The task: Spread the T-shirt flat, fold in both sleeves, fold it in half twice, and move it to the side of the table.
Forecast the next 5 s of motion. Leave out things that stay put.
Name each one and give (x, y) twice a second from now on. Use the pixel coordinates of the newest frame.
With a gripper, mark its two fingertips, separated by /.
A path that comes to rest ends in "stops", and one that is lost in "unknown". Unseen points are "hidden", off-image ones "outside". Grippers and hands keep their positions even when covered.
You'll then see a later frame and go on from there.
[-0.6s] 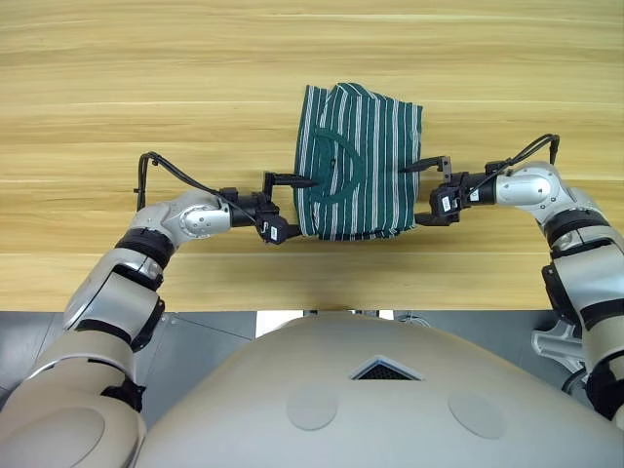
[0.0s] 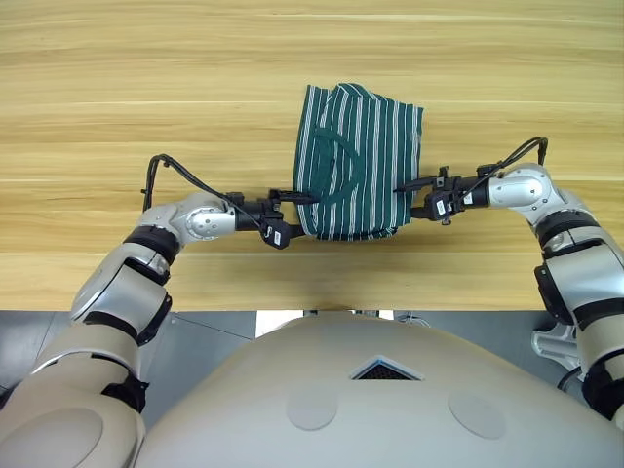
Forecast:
green striped T-shirt: (358, 163) (354, 173) (350, 182) (352, 209) (351, 206) (348, 201) (348, 200) (349, 199) (349, 199) (351, 195) (359, 182)
left gripper: (319, 199)/(316, 228) (311, 208)/(310, 228) (303, 216)/(303, 228) (315, 203)/(319, 210) (317, 186)/(321, 191) (313, 166)/(318, 172) (302, 151)/(316, 170) (281, 135)/(310, 167) (261, 100)/(307, 141) (125, 62)/(205, 74) (105, 57)/(188, 65)
right gripper: (394, 190)/(398, 212) (396, 202)/(399, 218) (398, 214)/(400, 225) (407, 223)/(409, 236) (403, 209)/(403, 220) (397, 200)/(397, 210) (396, 196)/(397, 207) (406, 164)/(407, 187) (458, 101)/(441, 147) (361, 152)/(356, 188) (362, 154)/(353, 179)

